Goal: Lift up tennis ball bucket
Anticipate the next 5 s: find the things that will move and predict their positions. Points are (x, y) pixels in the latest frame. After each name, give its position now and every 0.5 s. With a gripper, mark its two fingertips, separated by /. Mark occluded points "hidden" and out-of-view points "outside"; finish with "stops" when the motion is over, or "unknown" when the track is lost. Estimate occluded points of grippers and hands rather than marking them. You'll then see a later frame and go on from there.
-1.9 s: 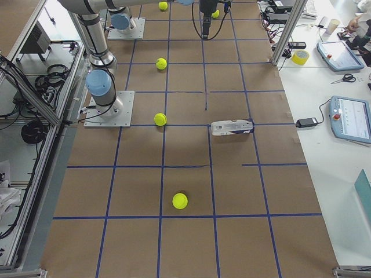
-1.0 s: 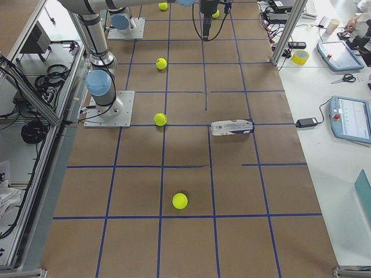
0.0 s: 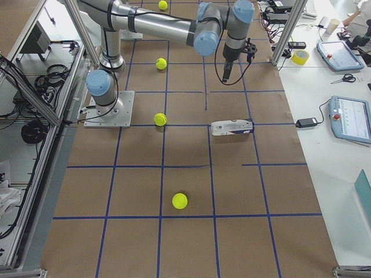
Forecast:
white tennis ball can: (232, 127) (232, 127) (232, 127) (232, 127) (233, 126) (235, 124) (236, 122) (229, 98) (222, 73) (214, 52) (207, 47)
robot's right gripper: (230, 76)/(228, 89) (239, 108)/(239, 121) (236, 117)/(237, 131) (232, 123)/(233, 137) (232, 124)/(232, 137) (232, 124)/(232, 137) (235, 121)/(236, 130) (234, 89)/(238, 96) (220, 60)/(227, 65) (209, 49)/(218, 51) (202, 48)/(211, 48)

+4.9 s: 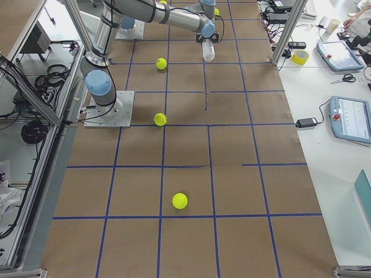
robot's left gripper: outside outside outside outside outside outside (200, 8)/(203, 9) (202, 18)/(205, 17) (205, 26)/(207, 24) (206, 32)/(208, 31) (206, 34)/(208, 34)
robot's right gripper: (202, 48)/(212, 47) (201, 50)/(210, 50) (199, 47)/(211, 47) (202, 40)/(215, 41) (211, 40)/(225, 45) (210, 43)/(221, 52) (211, 43)/(217, 54) (210, 43)/(215, 54) (210, 42)/(212, 53) (208, 38)/(206, 50) (204, 37)/(201, 49)

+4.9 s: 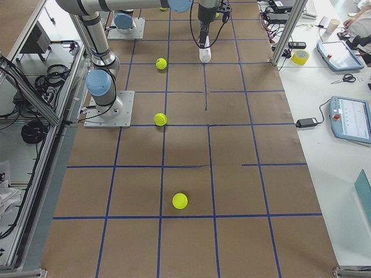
white tennis ball can: (205, 49) (205, 49) (205, 49) (206, 47) (212, 39) (217, 31) (221, 28) (223, 29) (224, 30) stops
robot's left gripper: (206, 34)/(208, 33) (205, 36)/(207, 35) (204, 38)/(206, 37) (205, 38)/(206, 38) (213, 31)/(214, 32) (222, 18)/(222, 18) (229, 10)/(229, 10) (229, 16)/(229, 16) (227, 23)/(227, 23) (226, 22)/(227, 25) (226, 9)/(229, 17)

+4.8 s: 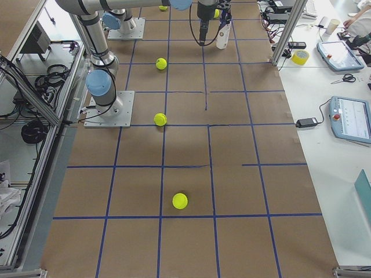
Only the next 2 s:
robot's left gripper: (226, 15)/(229, 22) outside/(226, 6) outside outside outside

